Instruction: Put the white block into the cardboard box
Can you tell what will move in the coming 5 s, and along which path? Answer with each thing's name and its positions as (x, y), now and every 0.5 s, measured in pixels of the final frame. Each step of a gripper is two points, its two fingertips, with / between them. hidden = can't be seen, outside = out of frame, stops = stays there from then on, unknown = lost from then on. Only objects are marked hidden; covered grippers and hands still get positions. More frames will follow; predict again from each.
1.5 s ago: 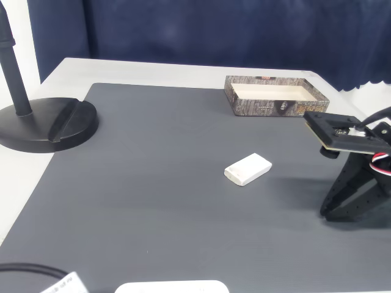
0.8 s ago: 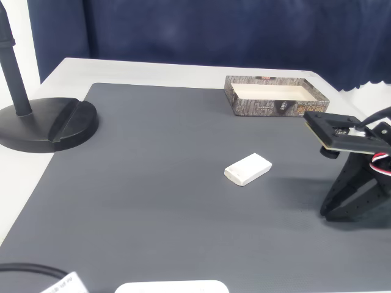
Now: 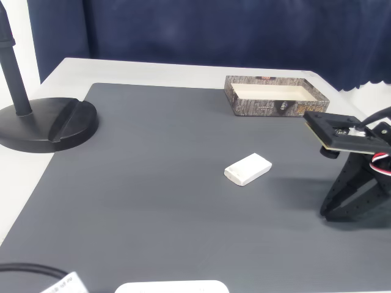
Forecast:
black robot gripper: (322, 214)/(327, 219) (314, 192)/(318, 198) (305, 171)/(309, 176) (297, 150)/(299, 154) (266, 148)/(268, 151) (255, 145)/(258, 149) (257, 144)/(262, 146) (252, 142)/(272, 152) (246, 141)/(284, 160) (239, 141)/(292, 168) (234, 147)/(285, 175)

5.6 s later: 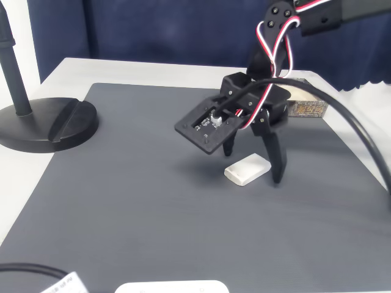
white block: (248, 169) (248, 169) (248, 169) (248, 169) (246, 169) (243, 168) (248, 149) (254, 130) (264, 101) (275, 71) (274, 74)
black robot gripper: (227, 155)/(277, 183) (226, 157)/(273, 183) (228, 158)/(269, 182) (230, 160)/(265, 182) (232, 161)/(260, 180) (234, 161)/(254, 177) (242, 141)/(259, 158) (251, 122)/(263, 140) (263, 95)/(270, 111) (277, 67)/(278, 80) (276, 70)/(277, 82)

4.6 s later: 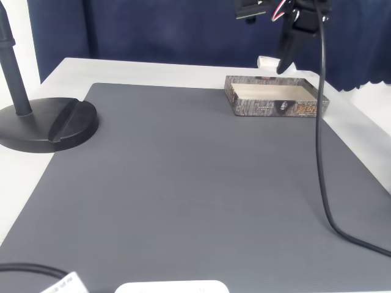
white block: (277, 65) (273, 77) (270, 89) (268, 95) (268, 96) stops
black robot gripper: (279, 61)/(279, 73) (275, 72)/(276, 84) (271, 83)/(273, 95) (268, 87)/(273, 99) (266, 86)/(274, 100) (263, 85)/(276, 100) (262, 70)/(269, 83) (281, 90)/(287, 100) (299, 110)/(305, 117) (310, 139)/(314, 145) (314, 173)/(319, 179)

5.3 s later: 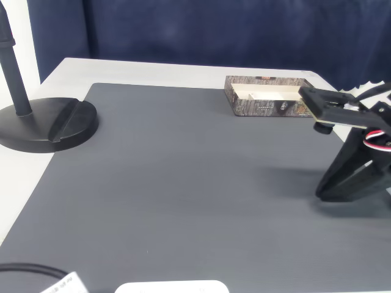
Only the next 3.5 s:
black robot gripper: (317, 194)/(322, 200) (316, 196)/(321, 202) (315, 198)/(320, 203) (315, 200)/(319, 205) (317, 204)/(322, 210) (319, 209)/(324, 215) stops

